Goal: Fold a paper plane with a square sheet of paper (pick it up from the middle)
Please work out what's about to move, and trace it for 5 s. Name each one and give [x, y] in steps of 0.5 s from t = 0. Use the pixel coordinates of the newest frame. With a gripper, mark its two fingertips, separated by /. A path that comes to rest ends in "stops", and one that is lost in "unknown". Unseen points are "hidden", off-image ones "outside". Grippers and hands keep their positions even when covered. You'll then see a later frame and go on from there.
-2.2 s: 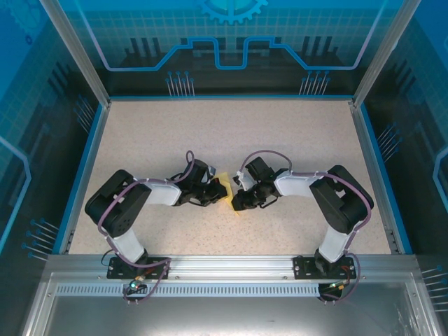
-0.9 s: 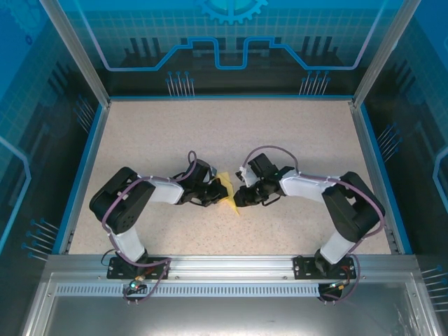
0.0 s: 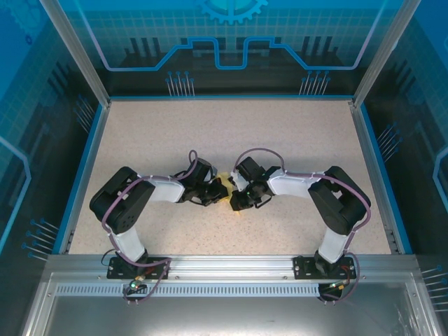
robot's left gripper: [227, 196]/[227, 196] [227, 196]/[227, 196] [227, 197]/[228, 197] [228, 197]/[228, 197] [228, 197]/[228, 197] [228, 195]/[228, 195] [229, 197]/[229, 197] [228, 198]/[228, 198] [223, 190]/[223, 190] [219, 183]/[219, 183] [209, 169]/[209, 169]
robot's right gripper: [233, 208]/[234, 208] [233, 209]/[234, 209] [236, 212]/[237, 212] [245, 218]/[245, 217] [231, 203]/[231, 203] [235, 207]/[235, 207] stops

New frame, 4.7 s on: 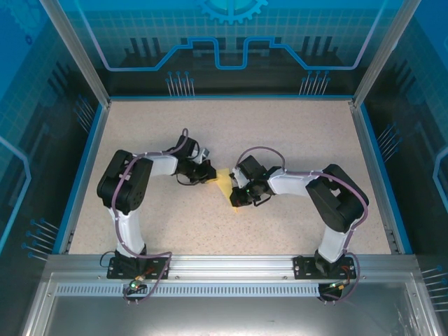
robot's left gripper: [216, 178]/[216, 178] [208, 168]/[208, 168] [214, 167]/[214, 167] [229, 194]/[229, 194] [226, 188]/[226, 188] [213, 170]/[214, 170] [197, 168]/[206, 164] [207, 178]/[228, 175] [211, 186]/[229, 183] [214, 187]/[224, 184] [220, 181]/[220, 181]
robot's right gripper: [235, 205]/[235, 205] [235, 205]/[235, 205] [235, 205]/[235, 205] [235, 205]/[235, 205] [235, 206]/[235, 206] [235, 206]/[235, 206] [234, 194]/[244, 193] [255, 182]/[276, 185] [261, 183]/[282, 187] stops

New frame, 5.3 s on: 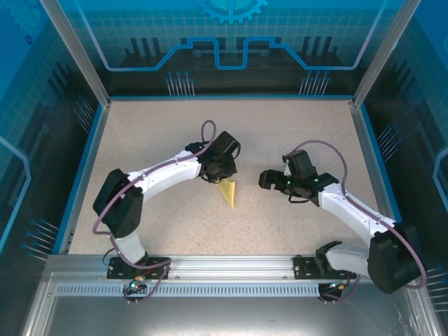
yellow paper plane: [225, 186] [239, 186] [239, 188] [236, 190] [232, 193] [234, 193] [237, 193] [240, 193] [246, 192] [247, 192] [246, 174]
robot's left gripper: [227, 173]/[227, 173] [234, 178]/[234, 178] [224, 192]/[224, 192] [222, 191]/[222, 191] [222, 191]/[222, 191] [222, 191]/[222, 191] [222, 192]/[222, 192] [207, 193]/[220, 186] [188, 193]/[209, 182] [187, 194]/[208, 183] [181, 192]/[203, 182]
robot's right gripper: [263, 181]/[284, 186] [263, 178]/[283, 184] [253, 187]/[269, 190] [230, 194]/[241, 193] [230, 197]/[241, 195] [229, 201]/[240, 200] [232, 204]/[238, 204] [240, 202]/[242, 202] [250, 197]/[253, 197] [251, 198]/[252, 198] [252, 177]/[253, 177]

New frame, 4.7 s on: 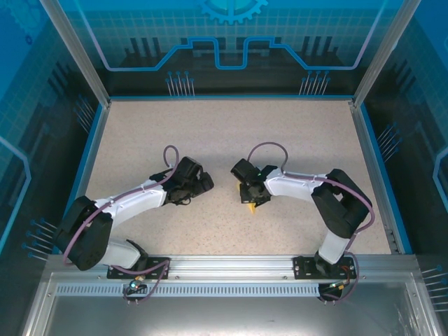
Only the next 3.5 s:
yellow paper plane: [247, 191] [246, 162] [244, 160] stops
robot's left gripper: [186, 194]/[207, 184] [178, 192]/[201, 181] [177, 190]/[199, 179] [159, 170]/[184, 160] [129, 172]/[155, 163] [133, 167]/[157, 163] [144, 160]/[167, 159] [146, 160]/[169, 159]
robot's right gripper: [251, 197]/[252, 197] [248, 170]/[249, 170] [245, 169]/[248, 169] [245, 143]/[266, 144] [303, 164]/[329, 169] [306, 160]/[331, 163] [295, 156]/[318, 155] [292, 156]/[315, 154]

